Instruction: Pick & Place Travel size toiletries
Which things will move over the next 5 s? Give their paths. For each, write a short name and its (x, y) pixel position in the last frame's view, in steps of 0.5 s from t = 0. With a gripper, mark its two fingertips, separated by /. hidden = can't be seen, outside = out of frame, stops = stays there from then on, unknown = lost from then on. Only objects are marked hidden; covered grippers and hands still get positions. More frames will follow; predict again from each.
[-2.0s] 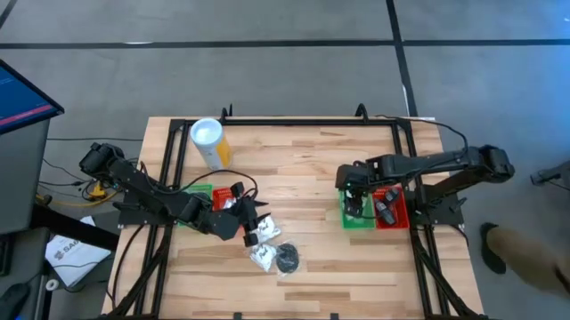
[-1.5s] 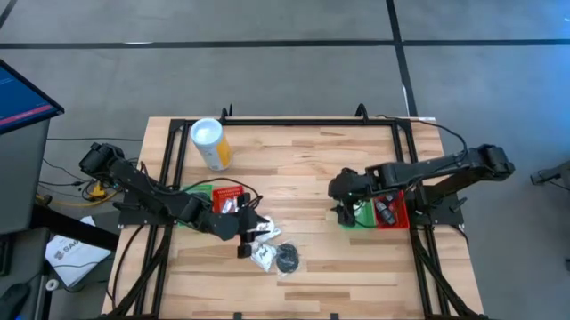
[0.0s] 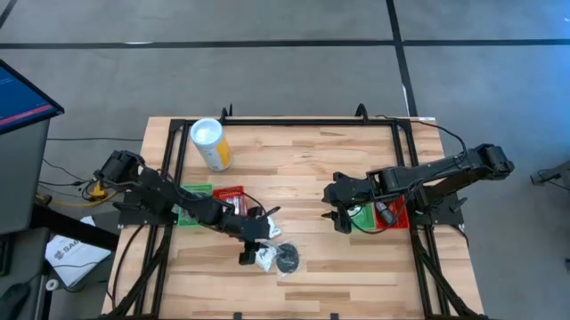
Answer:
clear packet of white toiletries: (263, 257) (263, 257) (263, 257) (262, 257) (263, 256) (272, 233) (280, 213) (288, 202) (293, 194) stops
black disc in clear wrapper: (287, 259) (287, 259) (287, 259) (287, 259) (287, 259) (293, 256) (297, 253) stops
robot's left gripper: (270, 240)/(269, 248) (274, 240)/(272, 247) (271, 241)/(269, 248) (267, 243)/(266, 246) (266, 244)/(266, 244) (272, 235)/(272, 235) (276, 209)/(276, 209) (285, 193)/(285, 193) (288, 191)/(288, 191) stops
robot's right gripper: (322, 216)/(321, 202) (321, 216)/(320, 202) (320, 216)/(320, 202) (320, 216)/(320, 202) (320, 216)/(320, 202) (320, 216)/(320, 202) (315, 215)/(315, 201) (309, 214)/(309, 200) (302, 203)/(302, 189) (301, 196)/(301, 190) (301, 193)/(301, 193)

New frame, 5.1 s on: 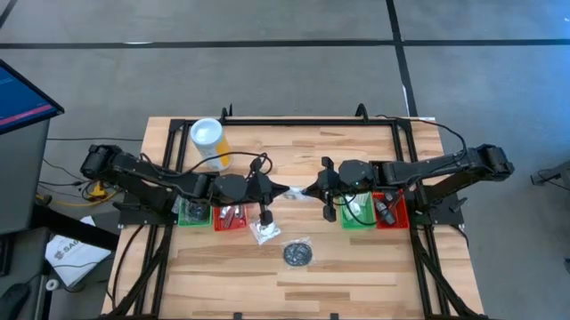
clear packet of white toiletries: (297, 193) (299, 194) (317, 196) (339, 201) (354, 205) (358, 207) stops
robot's left gripper: (290, 188)/(290, 188) (288, 183)/(290, 188) (288, 184)/(289, 189) (288, 184)/(289, 189) (287, 183)/(289, 189) (288, 184)/(289, 189) (287, 184)/(289, 189) (287, 184)/(289, 189) (287, 184)/(288, 189) (282, 201)/(283, 206) (279, 210)/(279, 215)
robot's right gripper: (301, 193)/(301, 193) (304, 193)/(304, 193) (320, 194)/(320, 194) (342, 197)/(342, 197) (363, 204)/(363, 204) (365, 209)/(365, 209) (369, 209)/(369, 209) (369, 203)/(369, 203) (367, 206)/(372, 199) (361, 201)/(368, 190) (349, 207)/(354, 194)

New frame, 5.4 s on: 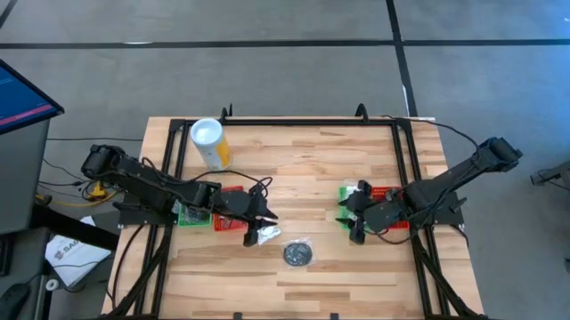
robot's left gripper: (278, 219)/(278, 223) (280, 236)/(280, 241) (283, 252)/(282, 256) (287, 256)/(286, 261) (286, 255)/(285, 259) (286, 253)/(286, 258) (286, 254)/(286, 258) (286, 254)/(286, 258) (286, 254)/(286, 258) (286, 254)/(286, 258) (289, 249)/(289, 253)
robot's right gripper: (336, 218)/(339, 204) (326, 231)/(328, 217) (323, 240)/(324, 227) (325, 250)/(325, 236) (323, 256)/(323, 243) (315, 261)/(315, 247) (314, 256)/(314, 245) (313, 256)/(313, 248) (311, 261)/(310, 253) (311, 259)/(311, 259) (312, 259)/(312, 259)

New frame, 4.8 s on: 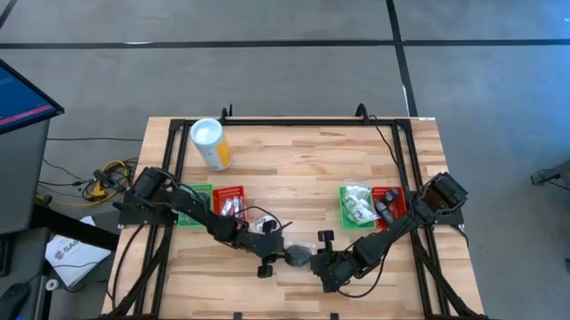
black disc in clear wrapper: (298, 255) (300, 253) (299, 239) (294, 221) (291, 209) (289, 204) (289, 203) (286, 198) (285, 196) stops
robot's left gripper: (287, 253)/(286, 257) (291, 245)/(290, 250) (290, 237)/(289, 242) (282, 217)/(282, 223) (280, 207)/(280, 213) (279, 204)/(279, 210) (279, 203)/(279, 210) (279, 200)/(279, 213) (281, 193)/(282, 205) (282, 188)/(284, 201) (282, 188)/(284, 200)
robot's right gripper: (312, 260)/(312, 260) (314, 255)/(314, 255) (312, 239)/(312, 239) (308, 219)/(308, 219) (306, 207)/(306, 207) (302, 201)/(302, 201) (300, 199)/(300, 199) (299, 193)/(299, 193) stops

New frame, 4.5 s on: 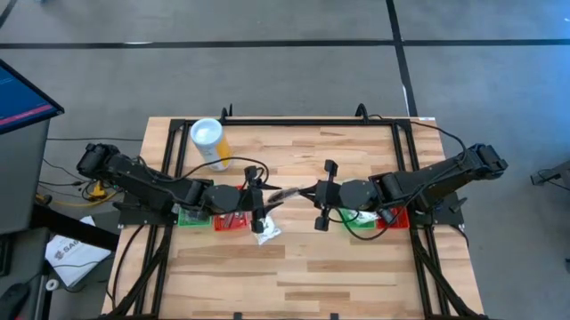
black disc in clear wrapper: (283, 195) (283, 194) (282, 194) (279, 190) (260, 188) (239, 190) (223, 194) (212, 196) hidden hidden (199, 202)
robot's left gripper: (282, 188)/(284, 201) (282, 188)/(284, 200) (283, 193)/(283, 194) (279, 189)/(279, 190) (263, 192)/(263, 194) (238, 192)/(239, 193) (223, 200)/(224, 201) (207, 201)/(208, 202) (198, 202)/(200, 202) (193, 205)/(195, 205) (195, 209)/(196, 210)
robot's right gripper: (297, 192)/(297, 192) (297, 192)/(297, 192) (297, 192)/(297, 192) (297, 190)/(298, 185) (298, 186)/(299, 178) (298, 186)/(300, 179) (296, 188)/(298, 181) (295, 185)/(297, 178) stops

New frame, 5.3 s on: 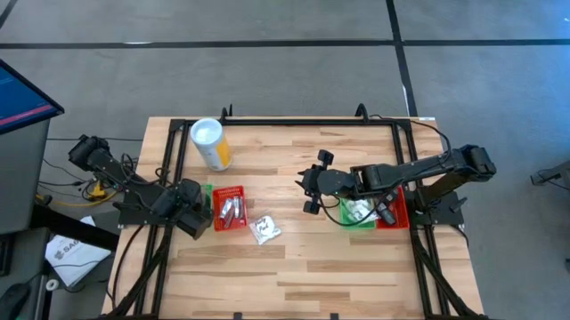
robot's left gripper: (195, 209)/(197, 209) (197, 208)/(199, 209) (196, 207)/(200, 209) (191, 204)/(198, 207) (189, 197)/(197, 200) (217, 202)/(222, 208) (236, 213)/(239, 222) (249, 213)/(251, 221) (260, 210)/(262, 218) (265, 206)/(267, 214) (266, 207)/(268, 214)

